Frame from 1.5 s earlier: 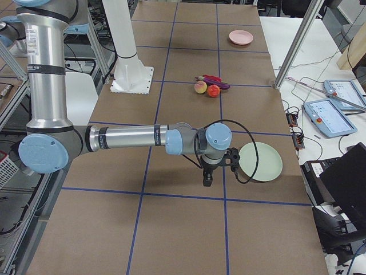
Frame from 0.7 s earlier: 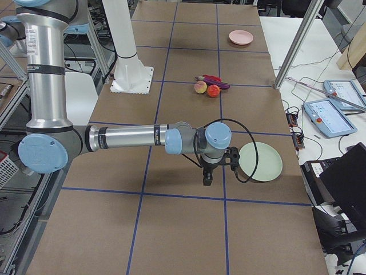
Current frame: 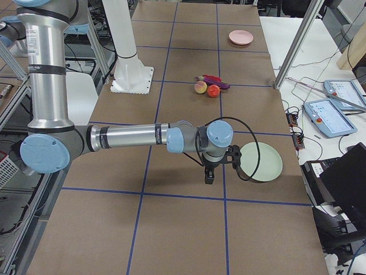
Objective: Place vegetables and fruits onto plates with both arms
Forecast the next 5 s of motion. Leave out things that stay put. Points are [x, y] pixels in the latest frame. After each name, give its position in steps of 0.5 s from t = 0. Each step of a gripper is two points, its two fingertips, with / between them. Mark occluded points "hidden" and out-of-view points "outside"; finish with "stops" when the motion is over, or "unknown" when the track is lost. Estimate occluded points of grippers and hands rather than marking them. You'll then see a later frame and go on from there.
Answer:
robot's left gripper: outside/[215, 2] [217, 13]/[214, 18] [215, 40]/[213, 45] [217, 59]/[217, 65] [218, 69]/[218, 75] [218, 72]/[218, 78] [215, 75]/[215, 81] stops
robot's right gripper: [207, 160]/[207, 180] [207, 160]/[207, 179] [208, 158]/[209, 177] [212, 152]/[213, 171] stops

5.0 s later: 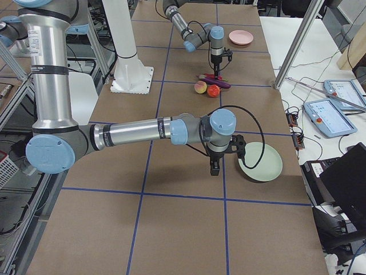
red chili pepper: [214, 77] [214, 77] [214, 77] [215, 76] [216, 75] [222, 66] [233, 51] [240, 35] [244, 28] stops
robot's left gripper: [216, 77]/[216, 81] [216, 76]/[216, 80] [215, 77]/[215, 81] [215, 77]/[215, 82] [214, 78]/[214, 82] [224, 70]/[224, 72] [235, 53]/[235, 55] [241, 37]/[242, 39] [245, 28]/[245, 31] [247, 27]/[247, 30] [246, 31]/[246, 34]
robot's right gripper: [212, 153]/[213, 172] [212, 153]/[213, 172] [212, 153]/[213, 172] [212, 153]/[213, 172] [212, 153]/[213, 172] [215, 146]/[217, 165] [223, 123]/[224, 140] [225, 94]/[224, 109] [218, 84]/[217, 97] [213, 81]/[211, 92] [210, 79]/[207, 90]

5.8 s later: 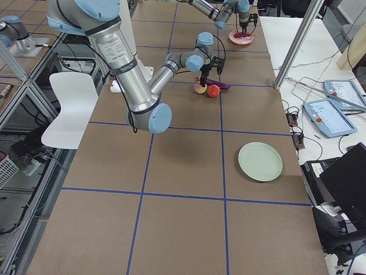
yellow-pink peach: [200, 87] [200, 87] [200, 87] [200, 87] [200, 87] [203, 87] [211, 81] [219, 76] [228, 89] [237, 104] [247, 119]
round red pomegranate: [213, 91] [213, 91] [213, 91] [213, 91] [213, 91] [214, 91] [220, 92] stops
robot's left gripper: [244, 33]/[243, 37] [245, 28]/[244, 37] [245, 27]/[245, 36] [246, 26]/[245, 35] [246, 27]/[246, 35] [246, 29]/[247, 36] [240, 43]/[241, 49] [229, 54]/[231, 60] [216, 70]/[216, 75] [213, 76]/[212, 82] [212, 79]/[210, 86]
robot's right gripper: [207, 76]/[204, 86] [206, 77]/[203, 87] [204, 79]/[202, 88] [203, 81]/[201, 90] [202, 82]/[199, 91] [204, 83]/[201, 91] [212, 76]/[209, 85] [219, 71]/[215, 81] [232, 77]/[230, 88] [241, 95]/[242, 107] [246, 112]/[249, 124]

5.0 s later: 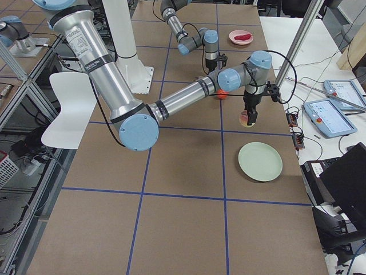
purple eggplant: hidden hidden [214, 84] [218, 79] [223, 74] [245, 37] [251, 20] [252, 20] [250, 28] [249, 34] [248, 38]
yellow-pink peach: [247, 119] [249, 129] [252, 140] [252, 144] [253, 148] [251, 152] [249, 154] stops
robot's left gripper: [212, 79]/[210, 86] [212, 81]/[210, 87] [210, 83]/[208, 88] [215, 80]/[214, 83] [230, 60]/[231, 63] [244, 36]/[244, 38] [248, 19]/[247, 21] [246, 19]/[246, 22] [247, 29]/[246, 32] [245, 35]/[244, 38] [245, 33]/[244, 39]
robot's right gripper: [246, 112]/[249, 124] [250, 127]/[253, 140] [251, 134]/[255, 146] [251, 138]/[255, 151] [252, 144]/[255, 157] [249, 146]/[254, 158] [248, 145]/[253, 157] [249, 134]/[254, 147] [249, 116]/[253, 130] [246, 102]/[247, 116] [236, 91]/[236, 104]

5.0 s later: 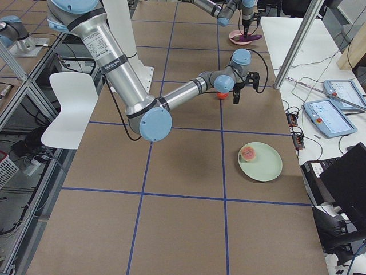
robot's left gripper: [245, 33]/[244, 39] [248, 25]/[247, 33] [248, 23]/[247, 30] stops
robot's right gripper: [236, 90]/[236, 103] [229, 78]/[228, 90] [223, 75]/[223, 85] [221, 78]/[222, 87] [222, 82]/[223, 90] [222, 83]/[224, 91] [223, 84]/[224, 92] [224, 85]/[225, 93] stops

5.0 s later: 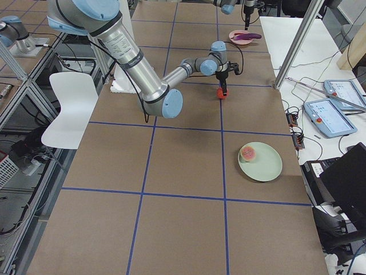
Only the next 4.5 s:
round red pomegranate: [222, 92] [224, 90] [225, 87] [232, 87] [242, 94] [251, 116] [259, 134] [263, 147] [268, 159] [267, 163]
robot's left gripper: [245, 24]/[245, 31] [245, 24]/[245, 31] [246, 24]/[245, 31] [245, 27]/[245, 34] [239, 29]/[240, 35] [234, 27]/[234, 33] [232, 25]/[232, 31] stops
robot's right gripper: [223, 87]/[225, 95] [224, 88]/[225, 95] [225, 84]/[227, 90] [233, 79]/[235, 86] [243, 86]/[245, 94] [251, 106]/[256, 115] [259, 131]/[265, 141] [263, 146]/[269, 156] [267, 153]/[274, 163] [268, 155]/[275, 165]

